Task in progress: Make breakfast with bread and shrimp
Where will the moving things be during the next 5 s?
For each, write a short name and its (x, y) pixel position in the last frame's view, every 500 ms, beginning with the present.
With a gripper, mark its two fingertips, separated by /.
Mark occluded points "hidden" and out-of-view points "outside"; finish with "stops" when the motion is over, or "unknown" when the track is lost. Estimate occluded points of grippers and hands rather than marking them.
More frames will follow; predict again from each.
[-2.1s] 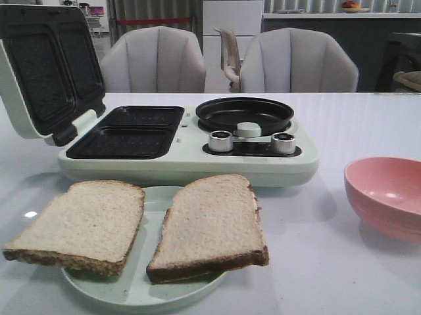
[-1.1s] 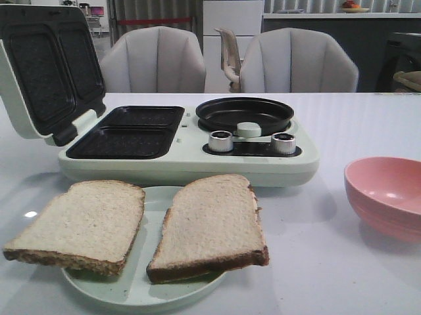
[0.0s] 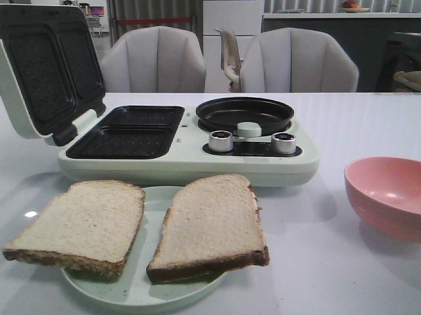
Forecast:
light-crusted bread slice: (82, 226) (82, 226) (82, 226) (82, 226) (84, 226) (94, 187) (108, 123) (134, 94) (152, 82) (143, 102) (141, 112)
robot's left gripper: outside outside outside outside (39, 185)/(35, 254) (53, 202)/(51, 231) (24, 103)/(27, 122) (74, 27)/(78, 41) (115, 50)/(119, 60) (112, 69)/(119, 91) (103, 62)/(113, 90)

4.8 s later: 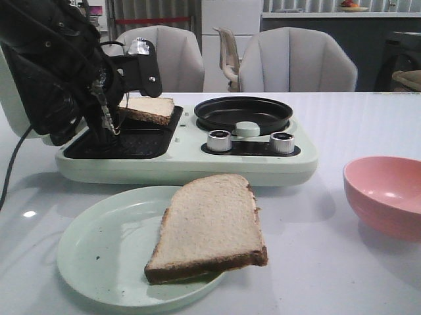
dark-crusted bread slice: (210, 228) (210, 228) (210, 228) (210, 228) (210, 228) (210, 228) (209, 229) (192, 208) (152, 152) (111, 97) (113, 125)
robot's left gripper: (108, 71)/(116, 97) (74, 30)/(90, 62) outside/(16, 104) outside outside stops
robot's right gripper: outside outside outside outside (368, 155)/(406, 190) (227, 189)/(262, 209) (225, 221)/(254, 235) (229, 192)/(248, 201) (178, 78)/(195, 91) (129, 82)/(144, 93) (126, 107)/(150, 123)

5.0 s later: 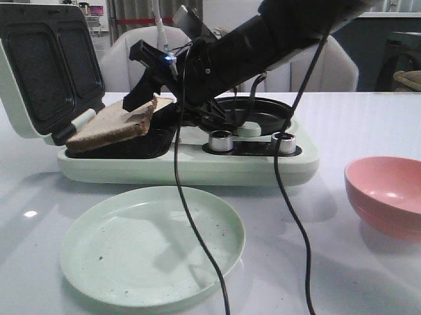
dark-crusted bread slice: (113, 125) (118, 132) stops
mint sandwich maker lid: (49, 72) (49, 72) (49, 72) (49, 72) (49, 72) (49, 72) (49, 72) (51, 72) (62, 71) (85, 80) (113, 102)
robot's left gripper: outside outside outside outside outside outside outside outside (9, 22)/(14, 16) (56, 16)/(61, 9) (103, 32)/(109, 26)
robot's right gripper: (126, 107)/(149, 123) (132, 88)/(160, 102) (274, 79)/(311, 74) (414, 140)/outside outside stops

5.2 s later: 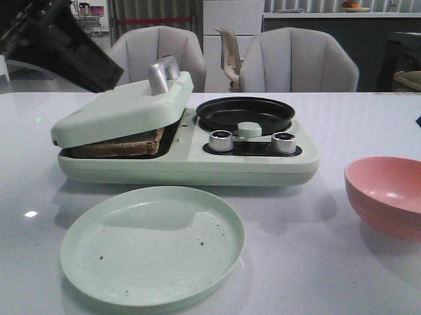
pink bowl: (396, 198) (396, 198) (396, 198) (396, 198) (396, 198) (396, 198) (386, 154) (346, 91) (292, 31) (274, 21) (259, 10)
orange shrimp: hidden hidden hidden hidden hidden hidden hidden hidden (284, 63) (263, 56) (249, 41)
orange shrimp: hidden hidden hidden hidden hidden hidden hidden hidden (310, 53) (289, 50) (274, 37)
robot's left gripper: (115, 57)/(122, 53) (21, 68)/(29, 67) outside outside outside stops
robot's right gripper: outside outside outside outside outside outside outside (384, 40)/(398, 38) outside outside outside

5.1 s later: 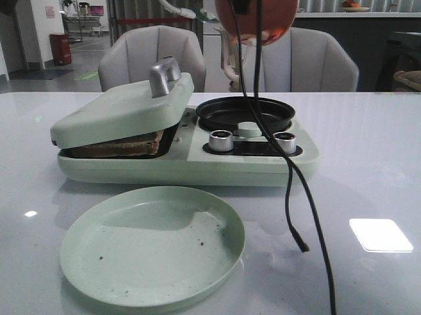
pink bowl: (257, 9) (257, 6) (259, 25) (337, 51) (400, 92) (409, 169) (403, 181) (406, 197) stops
orange shrimp: (247, 39) (237, 38) (221, 115) (218, 118) stops
orange shrimp: (272, 35) (270, 35) (268, 122) stops

